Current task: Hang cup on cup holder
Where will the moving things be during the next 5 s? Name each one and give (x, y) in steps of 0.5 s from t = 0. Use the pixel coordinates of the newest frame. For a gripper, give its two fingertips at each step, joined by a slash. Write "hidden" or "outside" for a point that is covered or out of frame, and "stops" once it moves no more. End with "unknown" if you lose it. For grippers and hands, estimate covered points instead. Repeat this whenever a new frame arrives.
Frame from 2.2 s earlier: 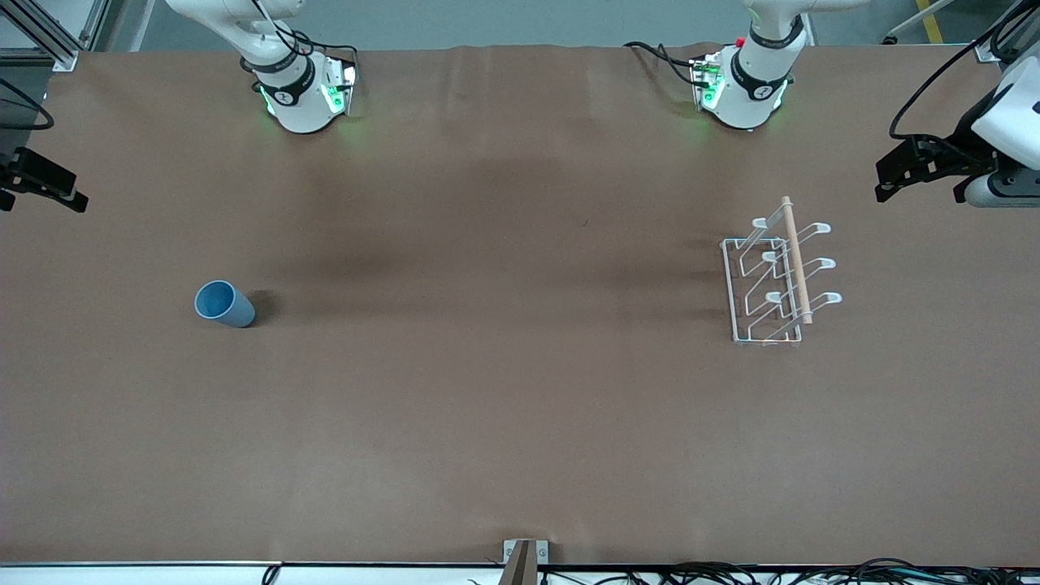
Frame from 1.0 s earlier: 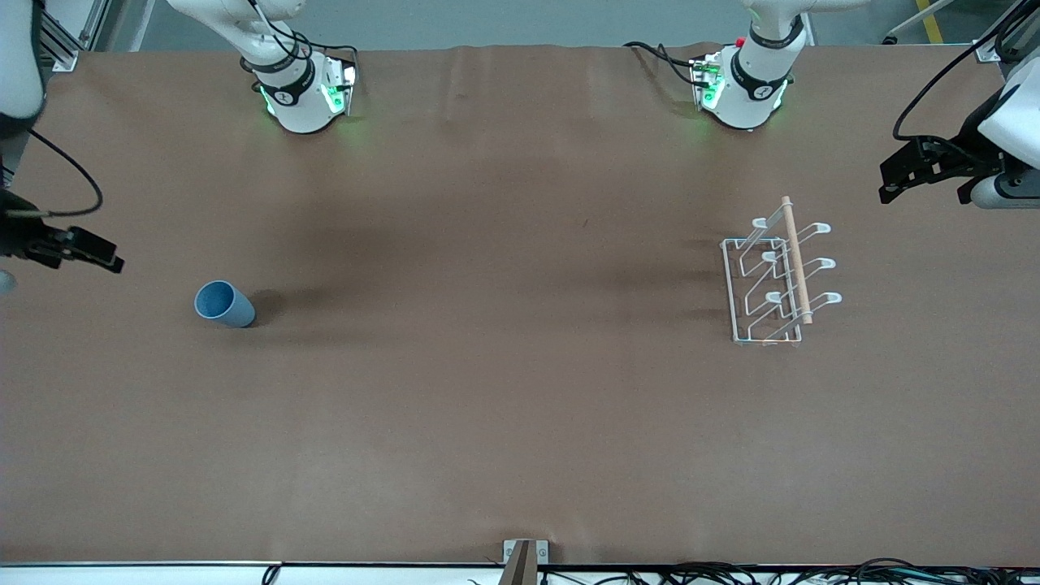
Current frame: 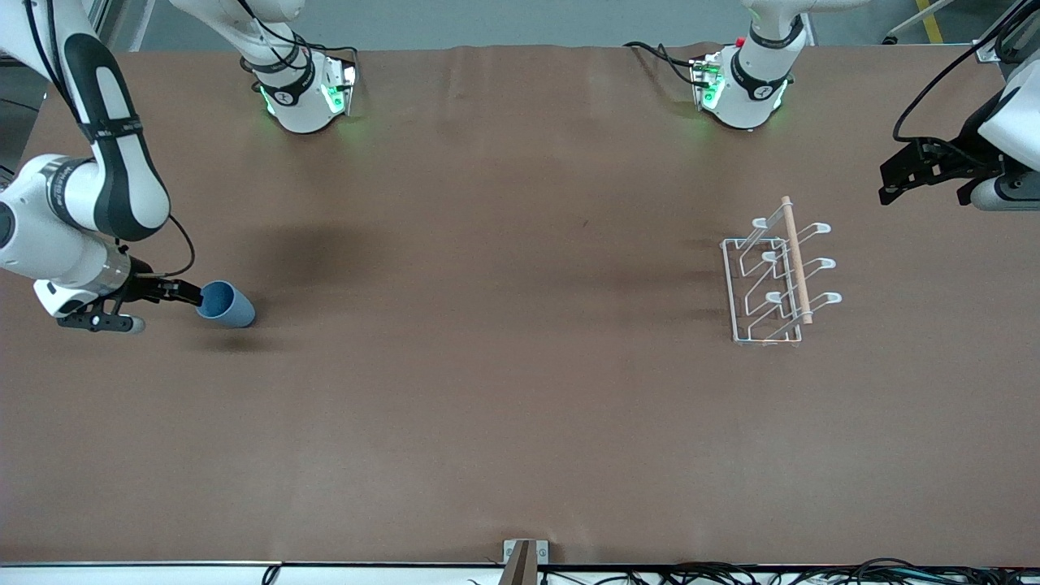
blue cup: (226, 304) (226, 304) (226, 309) (243, 287) (295, 263) (360, 247) (395, 238) (430, 230) (451, 227) (457, 228) (462, 230)
robot's left gripper: (884, 199)/(956, 199) (883, 200)/(954, 200) (882, 200)/(954, 200) (881, 202)/(953, 202) (881, 201)/(952, 202) (812, 188)/(883, 199) (685, 154)/(747, 182) (614, 166)/(671, 204) (558, 185)/(612, 226) (501, 187)/(554, 229) (457, 190)/(507, 235)
robot's right gripper: (156, 297)/(196, 300) (178, 307)/(207, 309) (201, 306)/(203, 306) (213, 284)/(215, 284) (262, 270)/(263, 270) (353, 252)/(354, 252) (400, 243)/(400, 243) (435, 232)/(435, 232) (443, 229)/(442, 229) (450, 231)/(450, 231) (455, 232)/(454, 232)

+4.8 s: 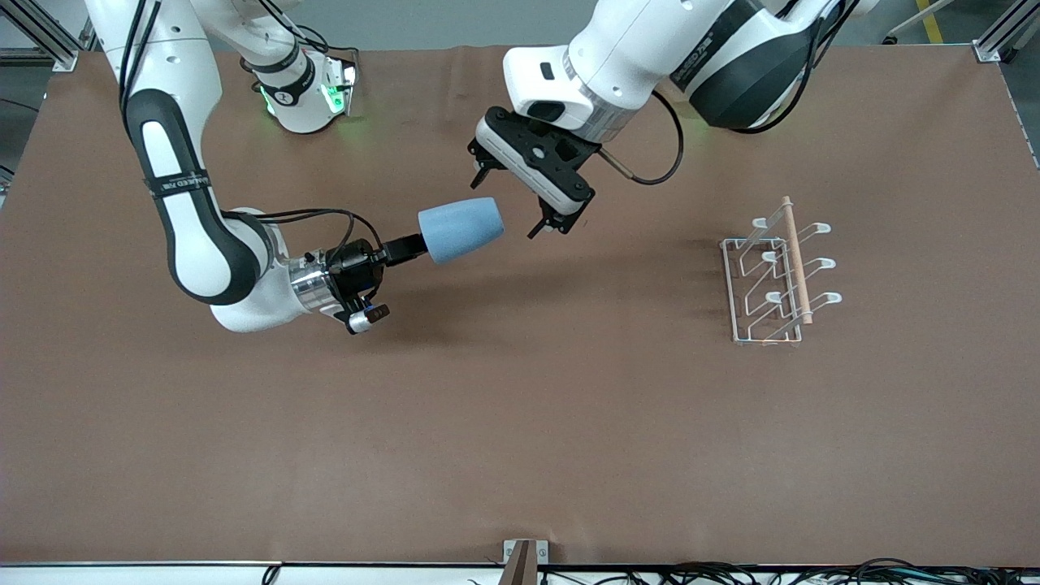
blue cup: (460, 229) (465, 231) (470, 232) (474, 234) (502, 242) (592, 264) (710, 267) (775, 256) (792, 257) (788, 277) (788, 285)
robot's left gripper: (475, 188)/(527, 233) (444, 191)/(490, 237) (448, 209)/(482, 255) (452, 220)/(478, 261) (484, 224)/(506, 262) (573, 242)/(595, 280) (706, 254)/(727, 295) (774, 235)/(793, 275) (793, 238)/(806, 279) (792, 260)/(798, 300) (798, 265)/(804, 306)
robot's right gripper: (454, 231)/(454, 231) (460, 232)/(460, 232) (463, 232)/(462, 232) (463, 237)/(463, 236) (467, 235)/(465, 235) (446, 248)/(442, 247) (352, 265)/(372, 255) (186, 285)/(218, 277) (94, 294)/(146, 289) (46, 230)/(110, 229) (7, 229)/(75, 231)

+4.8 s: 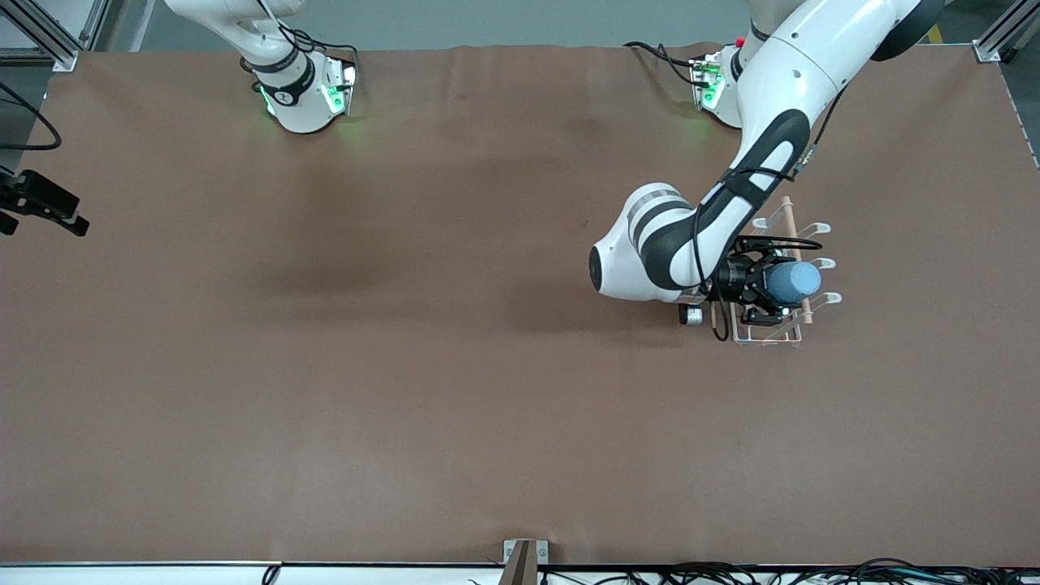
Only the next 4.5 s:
blue cup: (788, 283) (788, 289) (777, 294) (760, 302) stops
robot's left gripper: (795, 263)/(801, 304) (797, 270)/(802, 310) (790, 272)/(798, 312) (756, 265)/(785, 297) (709, 278)/(757, 293) (727, 309)/(790, 311) (790, 310)/(863, 308) (829, 276)/(908, 270) (900, 216)/(980, 213) (890, 185)/(962, 186)

